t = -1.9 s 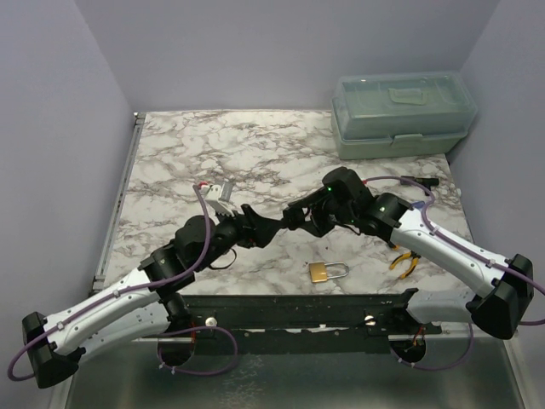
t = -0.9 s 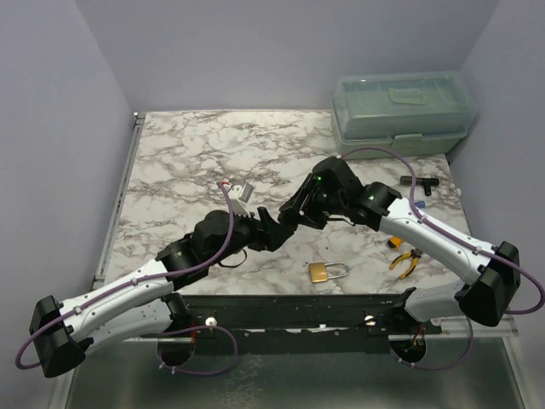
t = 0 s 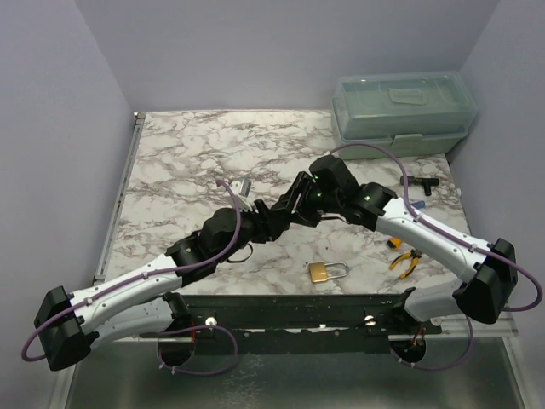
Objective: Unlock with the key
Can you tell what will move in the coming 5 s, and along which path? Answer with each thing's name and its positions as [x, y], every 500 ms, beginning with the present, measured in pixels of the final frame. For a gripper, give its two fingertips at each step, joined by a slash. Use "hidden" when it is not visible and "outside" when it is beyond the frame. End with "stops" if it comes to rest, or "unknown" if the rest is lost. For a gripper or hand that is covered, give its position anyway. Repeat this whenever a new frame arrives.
black-headed key: hidden hidden hidden [265, 233] [270, 233] [273, 234] [277, 234] stops
robot's left gripper: [277, 218]/[288, 218] [278, 215]/[284, 215] [269, 217]/[274, 217] [272, 217]/[275, 218] [279, 216]/[281, 216] [281, 214]/[283, 215] [265, 222]/[274, 223] [251, 234]/[261, 236] [265, 237]/[277, 240] [273, 234]/[283, 237] [280, 234]/[285, 235]
robot's right gripper: [274, 210]/[287, 218] [270, 205]/[288, 216] [287, 197]/[299, 206] [284, 204]/[284, 203] [279, 208]/[278, 207] [279, 207]/[279, 207] [282, 212]/[282, 211] [290, 209]/[292, 210] [287, 207]/[289, 208] stops

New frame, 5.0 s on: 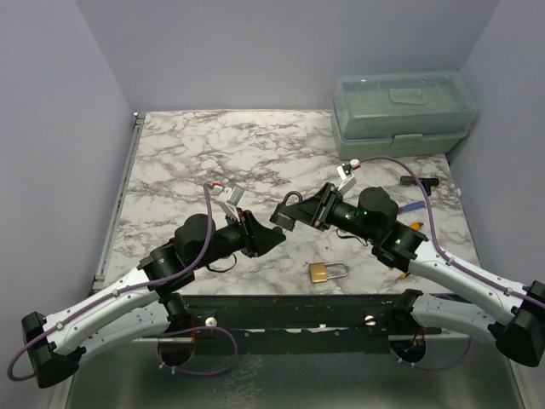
black padlock: [285, 213] [286, 212] [287, 213] [287, 216] [287, 214] [286, 212] [284, 218] [282, 222] [279, 228] [277, 230] [274, 230]
black-headed key: [278, 230] [279, 230] [279, 231] [280, 234] [280, 234] [278, 235] [277, 245] [274, 249] [271, 253] hidden hidden
robot's left gripper: [280, 234]/[285, 235] [282, 234]/[285, 235] [283, 234]/[285, 234] [269, 232]/[285, 239] [263, 231]/[281, 239] [271, 226]/[285, 232] [288, 225]/[291, 226] [280, 233]/[285, 234] [280, 236]/[287, 238] [279, 236]/[287, 238] [274, 236]/[281, 238]
robot's right gripper: [284, 210]/[286, 211] [284, 210]/[286, 211] [284, 211]/[287, 213] [286, 214]/[289, 216] [285, 213]/[288, 214] [283, 211]/[285, 212] [281, 218]/[282, 218] [280, 211]/[286, 212] [278, 209]/[284, 212] [269, 205]/[274, 208] [281, 203]/[291, 206]

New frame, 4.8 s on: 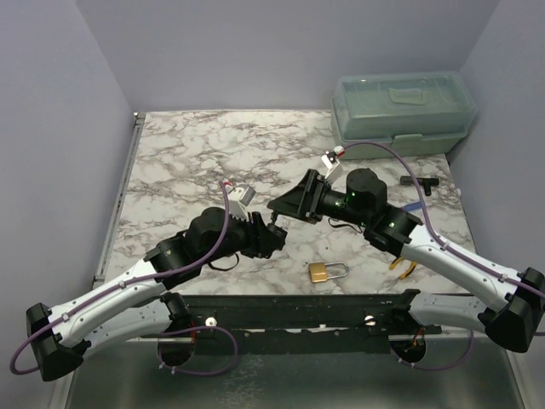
black padlock: [275, 231] [272, 228] [279, 224] [287, 226] [288, 224] [286, 223] [285, 215] [283, 216] [278, 203] [273, 199] [273, 199]
black-headed key: hidden hidden [270, 251] [276, 253] [279, 251] [277, 247] [276, 234] [276, 232] [272, 219] [270, 213] [270, 213]
robot's left gripper: [276, 237]/[284, 240] [274, 235]/[281, 237] [282, 233]/[287, 235] [291, 235]/[295, 238] [290, 232]/[296, 234] [279, 232]/[297, 239] [244, 234]/[270, 247] [239, 238]/[264, 253] [236, 234]/[261, 248] [235, 233]/[261, 247] [229, 229]/[256, 241]
robot's right gripper: [269, 204]/[280, 210] [288, 209]/[296, 208] [280, 210]/[284, 207] [278, 208]/[279, 206] [279, 208]/[279, 208] [281, 211]/[282, 211] [285, 196]/[287, 197] [284, 207]/[285, 208] [276, 196]/[278, 197] [265, 170]/[280, 181] [296, 171]/[318, 185]

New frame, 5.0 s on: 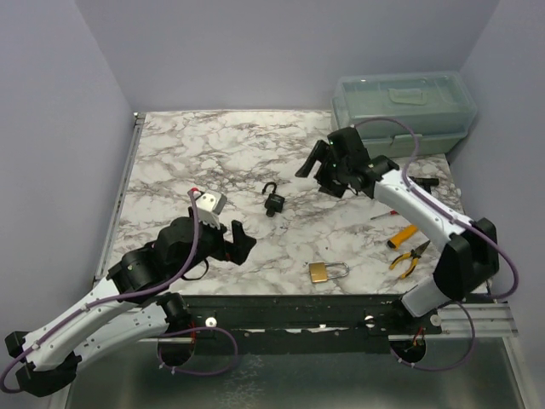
robot's left gripper: [227, 228]/[255, 239] [200, 237]/[229, 229] [189, 240]/[211, 227] [196, 249]/[210, 239] [199, 244]/[205, 240] [207, 237]/[207, 237] [215, 237]/[216, 237] [207, 239]/[220, 231] [210, 238]/[217, 235] [220, 233]/[220, 233] [245, 236]/[245, 236]
robot's right gripper: [298, 175]/[320, 189] [313, 213]/[336, 225] [319, 226]/[342, 237] [329, 237]/[351, 247] [330, 239]/[352, 249] [329, 241]/[351, 250] [323, 240]/[345, 248] [321, 241]/[341, 248] [321, 242]/[342, 249] [322, 242]/[342, 250] [314, 244]/[333, 251]

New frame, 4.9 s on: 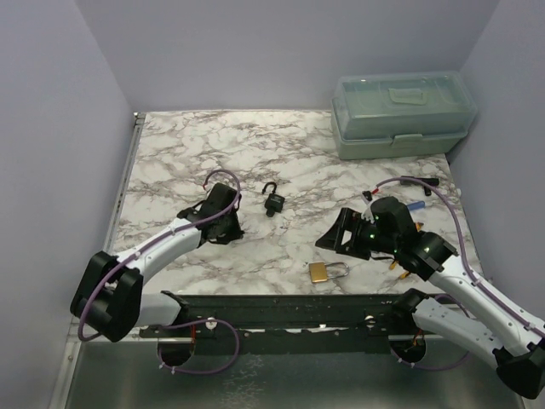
small silver keys: hidden [255, 247] [267, 243] [269, 243] [268, 243] [267, 245] [266, 247] [265, 247] [264, 247] [264, 248] [275, 256]
robot's left gripper: [241, 235]/[241, 235] [254, 241]/[254, 241] [265, 240]/[265, 240] [267, 239]/[267, 239] [266, 239]/[266, 239] [264, 241]/[264, 241] [264, 242]/[264, 242] [262, 242]/[262, 242] [262, 241]/[262, 241] [259, 242]/[261, 241] [256, 242]/[262, 243]
robot's right gripper: [317, 243]/[337, 249] [303, 245]/[318, 251] [283, 250]/[292, 241] [277, 258]/[282, 246] [271, 261]/[273, 249] [267, 262]/[268, 250] [266, 262]/[266, 250] [265, 260]/[265, 253] [263, 257]/[263, 256] [265, 256]/[265, 256] [277, 262]/[277, 262]

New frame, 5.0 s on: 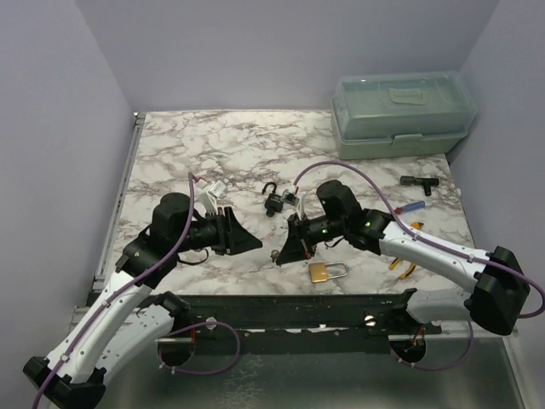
small silver keys: [275, 256] [290, 268] [301, 275] [305, 281] [306, 284] [302, 287] [294, 283] [284, 266] [276, 256] [272, 252] [271, 252]
robot's left gripper: [256, 242]/[262, 243] [268, 251]/[274, 254] [296, 272]/[299, 277] [304, 272]/[306, 276] [308, 276]/[309, 279] [307, 278]/[307, 278] [295, 275]/[295, 275] [278, 257]/[278, 257] [269, 248]/[269, 248] stops
robot's right gripper: [277, 262]/[277, 262] [294, 276]/[294, 276] [306, 285]/[306, 285] [308, 290]/[308, 290] [308, 291]/[308, 291] [308, 291]/[308, 291] [304, 283]/[310, 280] [301, 264]/[307, 263] [281, 252]/[286, 252] [276, 251]/[278, 251] [273, 254]/[273, 254]

